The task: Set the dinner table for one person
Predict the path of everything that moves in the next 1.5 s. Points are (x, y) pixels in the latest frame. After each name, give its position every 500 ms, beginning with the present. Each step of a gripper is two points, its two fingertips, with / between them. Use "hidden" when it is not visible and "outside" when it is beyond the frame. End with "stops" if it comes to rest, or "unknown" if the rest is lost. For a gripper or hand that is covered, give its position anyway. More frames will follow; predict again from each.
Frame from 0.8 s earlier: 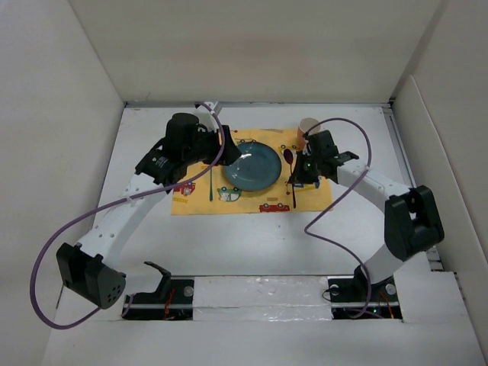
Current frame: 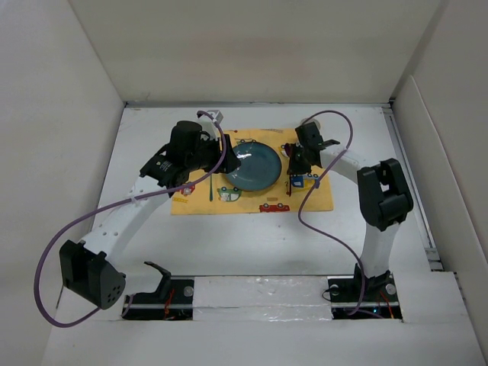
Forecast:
robot's left gripper: (228, 161)/(240, 162) (228, 163)/(240, 164) (227, 165)/(239, 166) (207, 126)/(225, 125)
robot's right gripper: (289, 173)/(289, 173) (289, 175)/(289, 175) (289, 175)/(291, 175) (291, 140)/(314, 146)

